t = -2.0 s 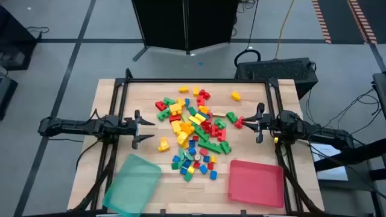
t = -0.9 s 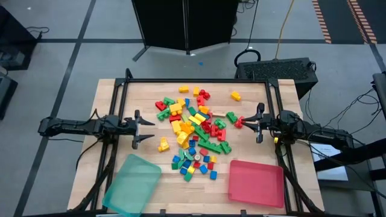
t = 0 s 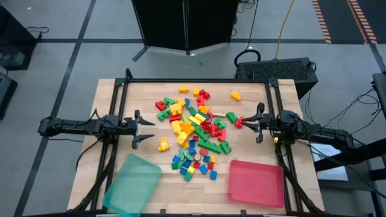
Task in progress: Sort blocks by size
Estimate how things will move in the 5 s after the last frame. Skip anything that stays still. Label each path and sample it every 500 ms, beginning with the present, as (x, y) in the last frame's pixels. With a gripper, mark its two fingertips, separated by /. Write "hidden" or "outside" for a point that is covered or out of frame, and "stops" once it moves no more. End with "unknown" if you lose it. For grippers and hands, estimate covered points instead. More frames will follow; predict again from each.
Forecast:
robot's left gripper: (155, 126)/(154, 136) (155, 126)/(154, 136) (146, 115)/(146, 127) (109, 101)/(106, 113) (111, 95)/(106, 105) (117, 92)/(109, 101) (140, 88)/(141, 96) (146, 94)/(149, 100) (141, 93)/(144, 99) (141, 92)/(144, 98) (140, 91)/(144, 96)
robot's right gripper: (240, 123)/(241, 120) (243, 112)/(243, 112) (263, 100)/(261, 98) (266, 92)/(266, 89) (245, 99)/(245, 97) (239, 107)/(240, 100) (253, 114)/(254, 105) (251, 124)/(249, 116) (242, 124)/(239, 116) (244, 124)/(240, 117) (243, 126)/(241, 121)

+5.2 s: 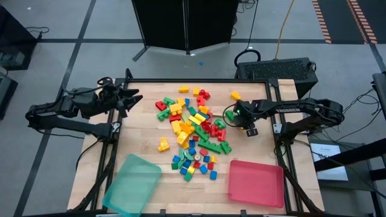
red toy brick: hidden hidden (240, 139) hidden (241, 176) stops
green toy brick: (226, 147) (226, 147) (226, 147) (226, 147) (226, 147) (226, 147) hidden hidden hidden (230, 159) (245, 177)
robot's right gripper: (244, 126)/(243, 120) (239, 119)/(239, 114) (241, 148)/(242, 144) (247, 176)/(248, 171) (245, 183)/(247, 174) (229, 148)/(234, 141) (224, 148)/(230, 142) (222, 151)/(227, 144) (224, 149)/(228, 145) (234, 166)/(236, 161) (255, 185)/(257, 179)

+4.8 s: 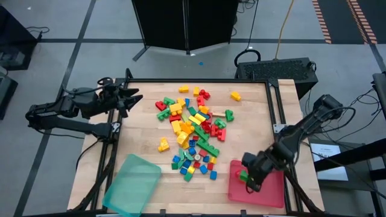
green toy brick: (245, 177) hidden (262, 175) (262, 175) (262, 175) (262, 175) (262, 175) hidden hidden (262, 175) (262, 175)
red toy brick: (221, 134) (221, 134) (221, 134) hidden (222, 134) (225, 139) (233, 152) (240, 170) (239, 182) (233, 188) (233, 188)
robot's right gripper: (250, 182)/(253, 177) (251, 187)/(258, 174) (226, 155)/(235, 147) (219, 134)/(231, 129) (218, 137)/(229, 133) (222, 136)/(227, 134) (227, 149)/(231, 146) (245, 183)/(249, 179) (238, 184)/(247, 174) (232, 123)/(245, 117) (226, 117)/(238, 111)

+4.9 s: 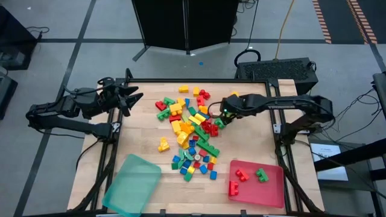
green toy brick: hidden hidden hidden hidden (241, 156) (248, 173) (251, 191) (251, 197) stops
green toy brick: (220, 124) (220, 124) (220, 124) (220, 124) (220, 124) (220, 124) (220, 124) (220, 124) (220, 124) (227, 126) (235, 129)
robot's right gripper: (227, 116)/(239, 110) (226, 119)/(237, 112) (229, 119)/(233, 116) (233, 117)/(234, 117) (241, 149)/(241, 149) (255, 180)/(255, 180) (251, 185)/(254, 180) (220, 129)/(225, 122) (215, 114)/(221, 104) (216, 117)/(222, 109) (216, 119)/(221, 111)

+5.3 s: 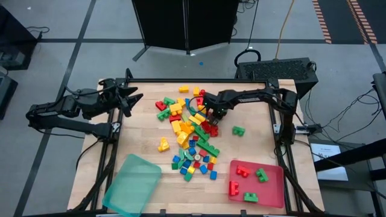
plain wooden stick: hidden (218, 115) hidden hidden (245, 186) stops
robot's right gripper: (218, 115)/(219, 114) (222, 121)/(223, 120) (249, 160)/(250, 159) (249, 183)/(251, 180) (238, 171)/(243, 164) (236, 132)/(241, 123) (237, 135)/(240, 125) (236, 133)/(239, 125) (234, 127)/(235, 127) (227, 130)/(227, 130) (247, 171)/(247, 171)

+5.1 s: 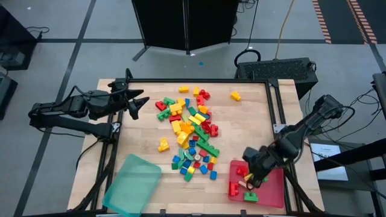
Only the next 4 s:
long green toy brick: (208, 148) (208, 148) (208, 148) (208, 148) (216, 146) (224, 145) (239, 150) (262, 175) (263, 187)
robot's right gripper: (251, 174)/(251, 174) (246, 187)/(249, 182) (215, 149)/(219, 142) (208, 154)/(211, 147) (209, 148)/(212, 144) (209, 146)/(211, 142) (251, 159)/(254, 155) (272, 190)/(276, 186) (270, 198)/(274, 193)

